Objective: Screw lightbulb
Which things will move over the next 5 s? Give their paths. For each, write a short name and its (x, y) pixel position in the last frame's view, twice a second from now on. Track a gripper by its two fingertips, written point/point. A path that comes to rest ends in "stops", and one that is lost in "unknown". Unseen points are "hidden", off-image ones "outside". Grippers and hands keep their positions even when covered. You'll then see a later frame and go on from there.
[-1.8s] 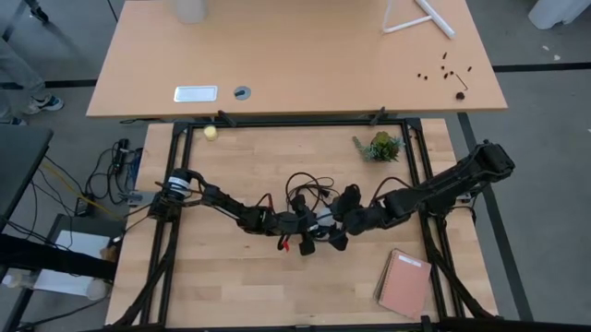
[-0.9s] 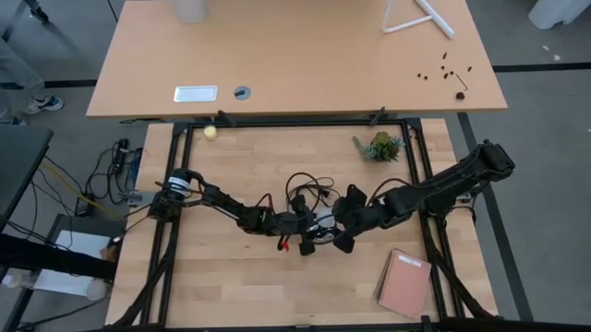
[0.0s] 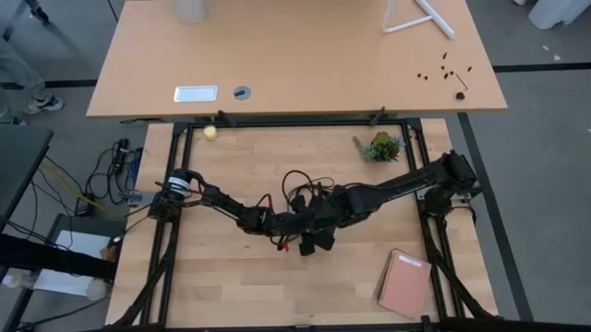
robot's right gripper: (318, 231)/(326, 211) (317, 225)/(328, 208) (318, 228)/(329, 211) (316, 228)/(328, 212) (319, 225)/(329, 211) (314, 229)/(325, 212) (317, 227)/(325, 213) (325, 232)/(320, 216) (330, 223)/(315, 214) (340, 226)/(326, 212) (338, 227)/(339, 208)

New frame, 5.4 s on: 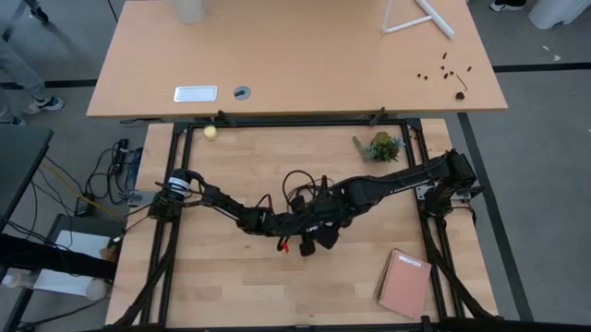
robot's right gripper: (328, 233)/(338, 218) (321, 224)/(335, 212) (315, 222)/(328, 210) (315, 221)/(328, 209) (318, 225)/(326, 210) (330, 226)/(318, 213) (331, 224)/(317, 208) (320, 231)/(327, 208) (315, 227)/(328, 207) (315, 231)/(327, 211) (314, 231)/(324, 210)

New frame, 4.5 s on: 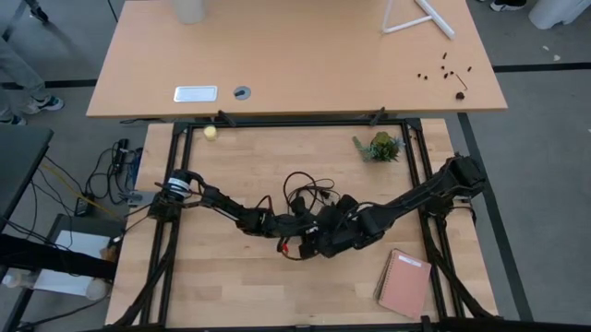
white lightbulb: hidden (324, 219) (324, 219) (326, 225) stops
robot's left gripper: (324, 220)/(326, 231) (324, 220)/(326, 231) (324, 220)/(326, 231) (324, 224)/(326, 235) (326, 233)/(325, 244) (326, 231)/(325, 243) (325, 232)/(325, 243) (325, 230)/(325, 242) stops
robot's right gripper: (315, 231)/(327, 211) (314, 231)/(324, 210) (313, 226)/(321, 209) (315, 234)/(318, 217) (323, 245)/(317, 228) (332, 234)/(325, 217) (337, 237)/(332, 214) (331, 240)/(332, 218) (323, 236)/(326, 215) (337, 220)/(344, 202) (328, 238)/(330, 216)

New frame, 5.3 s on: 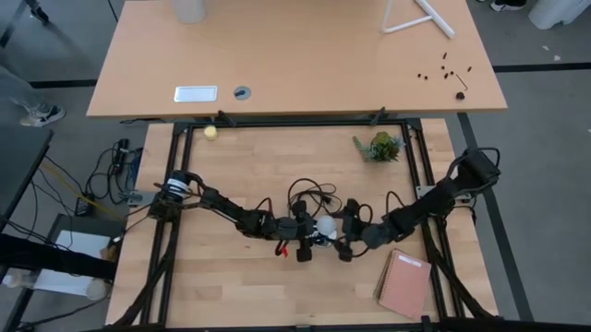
white lightbulb: (325, 226) (325, 224) (324, 226) (324, 227) (324, 226) (324, 225) (322, 213) (320, 201) (319, 191) stops
robot's right gripper: (321, 237)/(325, 216) (332, 220)/(341, 202) (328, 236)/(332, 215) (325, 236)/(328, 214) (324, 240)/(326, 219) (317, 239)/(319, 218) (322, 230)/(329, 210) (332, 231)/(341, 212) (325, 215)/(335, 201) (319, 204)/(331, 190) (318, 196)/(329, 184)

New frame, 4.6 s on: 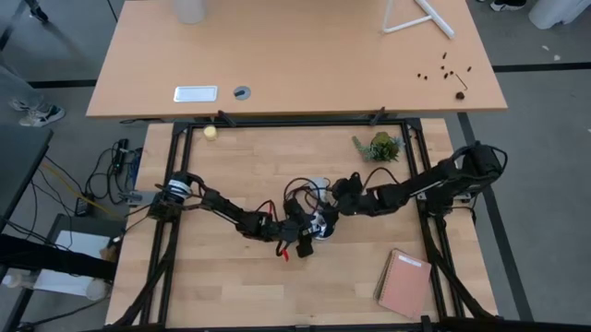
white lightbulb: (319, 189) (317, 187) (319, 185) (320, 186) (314, 189) (314, 187) (317, 185) (320, 182) (341, 200) (349, 211) (350, 212)
robot's right gripper: (318, 202)/(330, 188) (318, 196)/(329, 184) (318, 194)/(329, 180) (317, 192)/(327, 179) (310, 196)/(320, 182) (314, 196)/(319, 186) (322, 193)/(325, 185) (320, 189)/(324, 181) (346, 214)/(350, 206) (352, 223)/(356, 215) (352, 223)/(357, 215)

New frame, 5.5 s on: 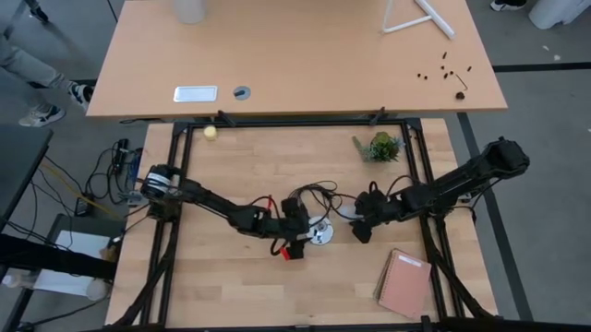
robot's left gripper: (311, 218)/(313, 237) (307, 226)/(308, 245) (299, 232)/(300, 248) (288, 234)/(287, 244) (277, 237)/(277, 237) (266, 232)/(266, 232) (261, 231)/(261, 231) (250, 225)/(250, 225) (249, 229)/(249, 229) (248, 230)/(248, 230) (240, 246)/(240, 246)
robot's right gripper: (349, 224)/(355, 213) (351, 227)/(354, 212) (352, 237)/(352, 221) (354, 237)/(353, 231) (354, 235)/(354, 235) (355, 235)/(355, 235) (358, 233)/(358, 233) (358, 235)/(358, 235) (361, 233)/(361, 233) (362, 233)/(362, 233) (373, 256)/(373, 256)

